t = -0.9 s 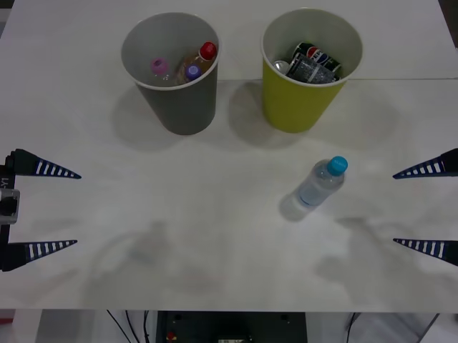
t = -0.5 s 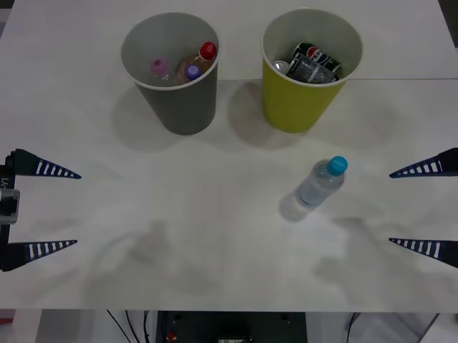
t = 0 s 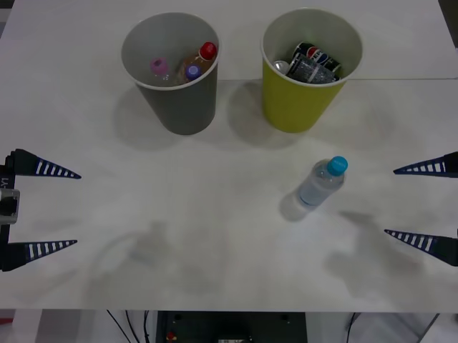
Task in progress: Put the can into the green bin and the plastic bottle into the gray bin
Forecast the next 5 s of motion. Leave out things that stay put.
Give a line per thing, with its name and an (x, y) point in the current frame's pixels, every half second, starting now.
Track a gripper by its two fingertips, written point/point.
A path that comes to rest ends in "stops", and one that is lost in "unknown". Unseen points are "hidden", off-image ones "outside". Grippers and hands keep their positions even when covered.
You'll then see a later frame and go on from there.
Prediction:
clear plastic bottle with blue cap: (321, 183) (321, 183) (321, 183) (321, 183) (321, 183) (321, 183) (321, 182) (326, 180) (335, 177) (339, 166) (323, 135)
robot's right gripper: (389, 229)/(397, 174) (374, 224)/(389, 174) (351, 227)/(369, 183) (328, 216)/(349, 177) (309, 203)/(332, 166) (295, 195)/(319, 160) (299, 185)/(311, 169) (307, 180)/(310, 175) (319, 182)/(321, 177) (322, 172)/(325, 167) (304, 143)/(307, 139)

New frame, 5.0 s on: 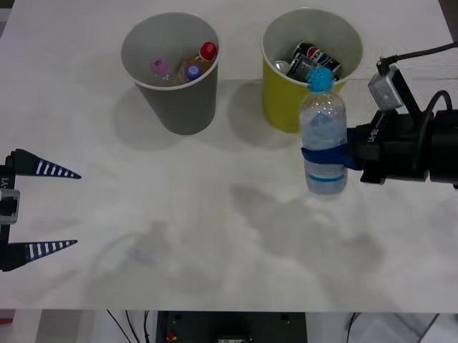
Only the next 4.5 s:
clear plastic bottle with blue cap: (323, 135) (297, 81) (251, 32) (213, 17) (176, 7) (156, 21) (154, 31) stops
robot's right gripper: (304, 143)/(307, 139) (277, 95)/(281, 90) (231, 30)/(235, 25) outside outside outside outside (255, 40)/outside (319, 107)/(328, 55) (355, 164)/(359, 107)

